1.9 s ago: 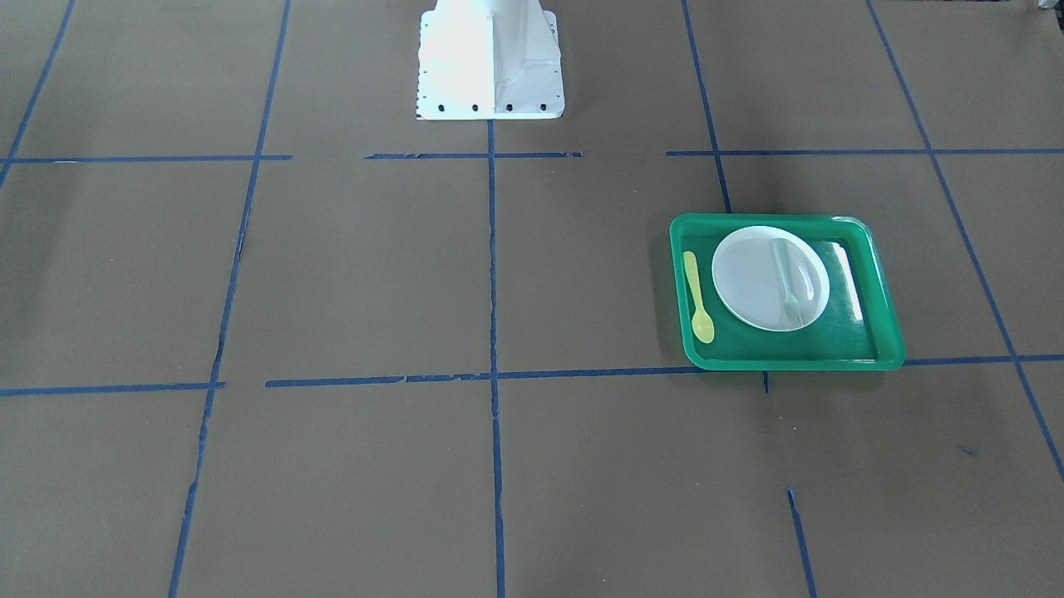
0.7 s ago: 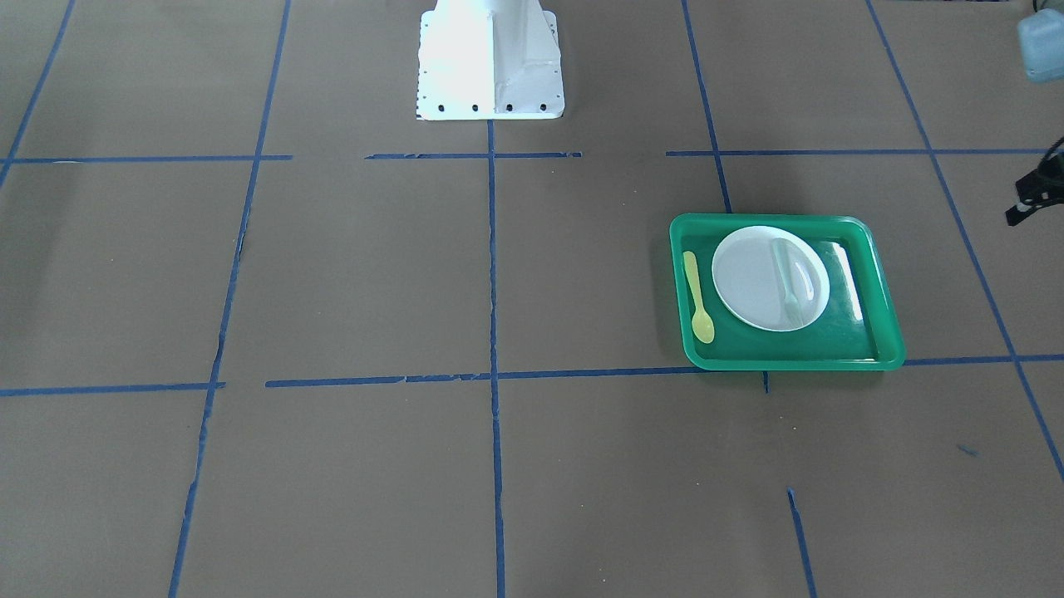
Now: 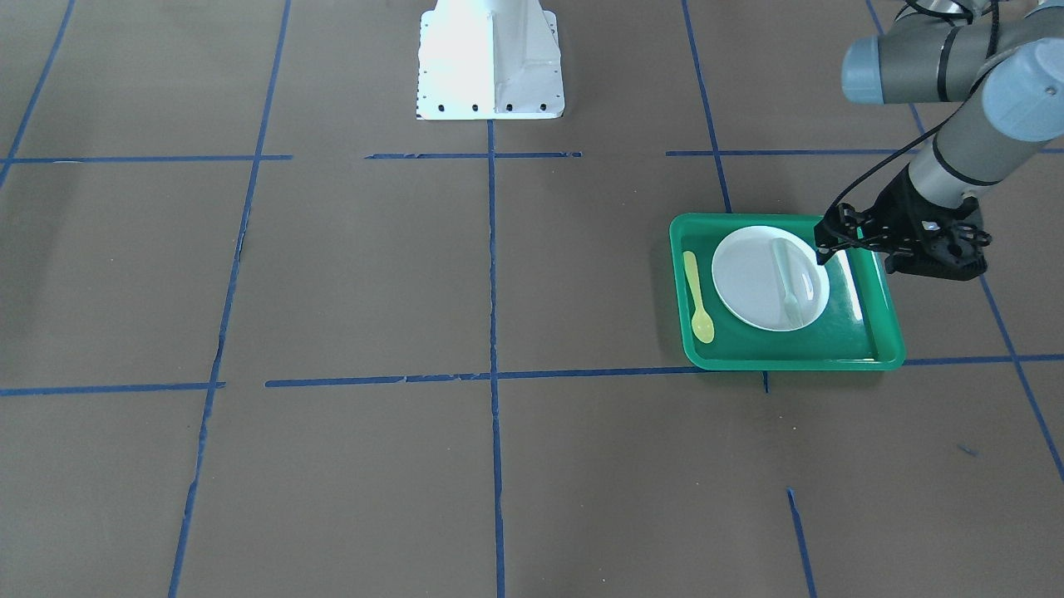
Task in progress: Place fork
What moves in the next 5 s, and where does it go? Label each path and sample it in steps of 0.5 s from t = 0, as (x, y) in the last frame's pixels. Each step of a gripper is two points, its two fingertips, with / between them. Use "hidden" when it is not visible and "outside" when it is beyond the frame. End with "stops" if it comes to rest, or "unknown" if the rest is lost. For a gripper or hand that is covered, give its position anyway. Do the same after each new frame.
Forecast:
robot's left gripper: (888, 270)/(823, 261) (837, 288)/(780, 283) (821, 289)/(772, 286) (814, 286)/(770, 284) (809, 286)/(770, 284) (805, 285)/(768, 284) (800, 285)/(768, 284) (796, 286)/(771, 284) (791, 286)/(775, 285) (783, 282)/(774, 281) (791, 260)/(781, 259)

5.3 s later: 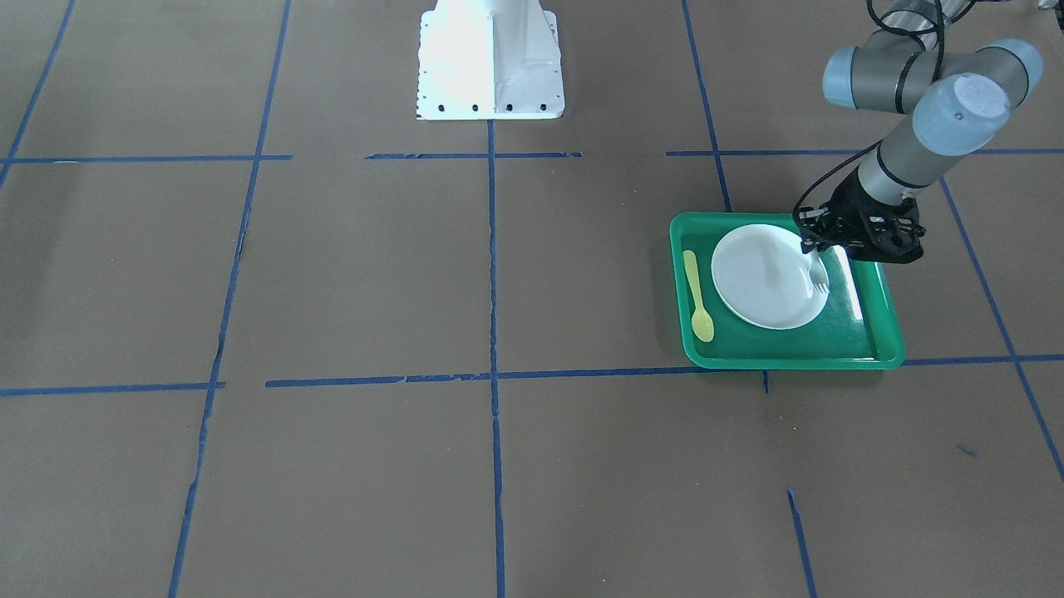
pale green plastic fork: (811, 251) (820, 260) (829, 269) (838, 277) stops
robot's left gripper: (813, 254)/(803, 253) (843, 265)/(833, 264) (846, 270)/(837, 270) (876, 280)/(843, 278) (989, 283)/(923, 272) outside/(1056, 240) outside outside stops

